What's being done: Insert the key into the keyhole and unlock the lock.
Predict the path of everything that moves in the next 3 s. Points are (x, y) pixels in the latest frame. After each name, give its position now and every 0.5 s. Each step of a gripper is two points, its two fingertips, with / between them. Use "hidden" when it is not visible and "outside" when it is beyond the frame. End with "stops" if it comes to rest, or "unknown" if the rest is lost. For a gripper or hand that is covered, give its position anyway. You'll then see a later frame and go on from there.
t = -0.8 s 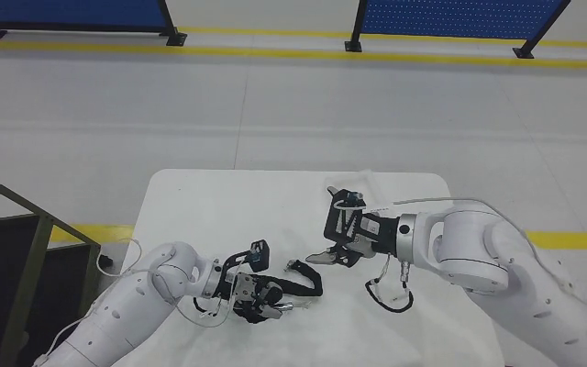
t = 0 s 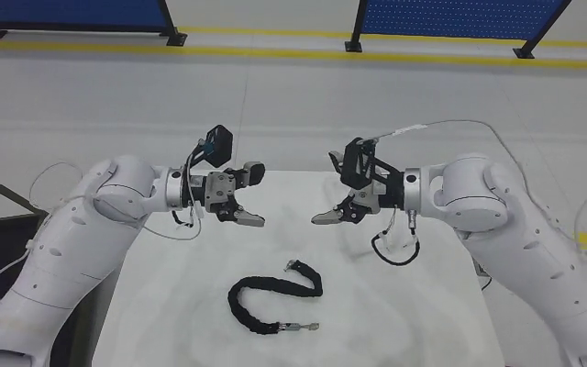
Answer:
left gripper: (264, 222)/(261, 168) (271, 170)/(262, 110) (267, 166)/(258, 104) stops
right gripper: (312, 221)/(331, 154) (322, 175)/(339, 112) (334, 171)/(349, 107) stops

